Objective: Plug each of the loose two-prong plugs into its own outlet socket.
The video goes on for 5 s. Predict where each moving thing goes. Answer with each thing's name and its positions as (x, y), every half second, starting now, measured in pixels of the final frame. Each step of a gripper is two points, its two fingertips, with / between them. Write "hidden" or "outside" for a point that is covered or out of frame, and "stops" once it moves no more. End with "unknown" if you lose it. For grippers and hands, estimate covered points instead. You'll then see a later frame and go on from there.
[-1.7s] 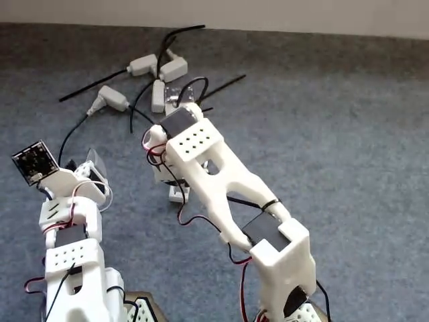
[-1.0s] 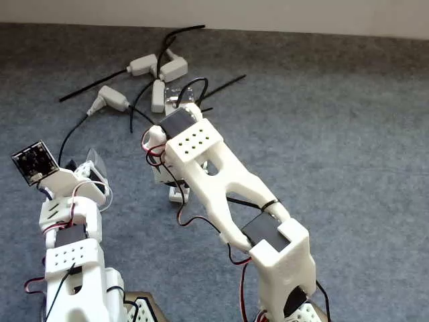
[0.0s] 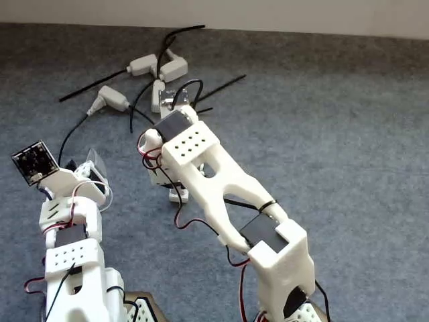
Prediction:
white plug and socket with black cords: (184, 188) (184, 188) (186, 188) (196, 186) (189, 186) (197, 160) (186, 136) (181, 130) stops
left gripper: (72, 160)/(92, 149) (72, 160)/(92, 149) (72, 160)/(92, 149) (72, 160)/(92, 149) (72, 160)/(92, 149) (72, 160)/(92, 149) (71, 161)/(91, 149) (72, 160)/(91, 149) (76, 159)/(96, 148) (77, 144)/(99, 135) (1, 117)/(35, 112)
right gripper: (180, 184)/(198, 178) (180, 186)/(198, 180) (181, 187)/(199, 182) (185, 186)/(201, 181) (184, 189)/(200, 183) (193, 164)/(207, 154) (189, 143)/(196, 127) (178, 129)/(194, 111) (164, 98)/(193, 79) (134, 5)/(194, 0) (266, 7)/(410, 0)

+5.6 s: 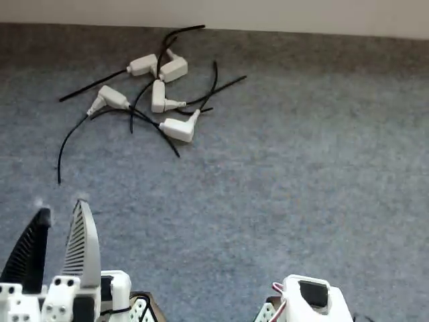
left gripper: (46, 209)/(80, 200) (67, 220)/(101, 214) (94, 205)/(124, 201) (95, 198)/(123, 196) (96, 187)/(119, 183) (109, 191)/(117, 191) (111, 208)/(118, 208) (113, 221)/(120, 221) (117, 227)/(123, 227) stops
right gripper: outside (372, 270)/(426, 282) (306, 184)/(346, 195) (290, 204)/(322, 208) (289, 199)/(317, 202) (290, 198)/(307, 200) (290, 217)/(302, 218) (289, 228)/(299, 228) stops

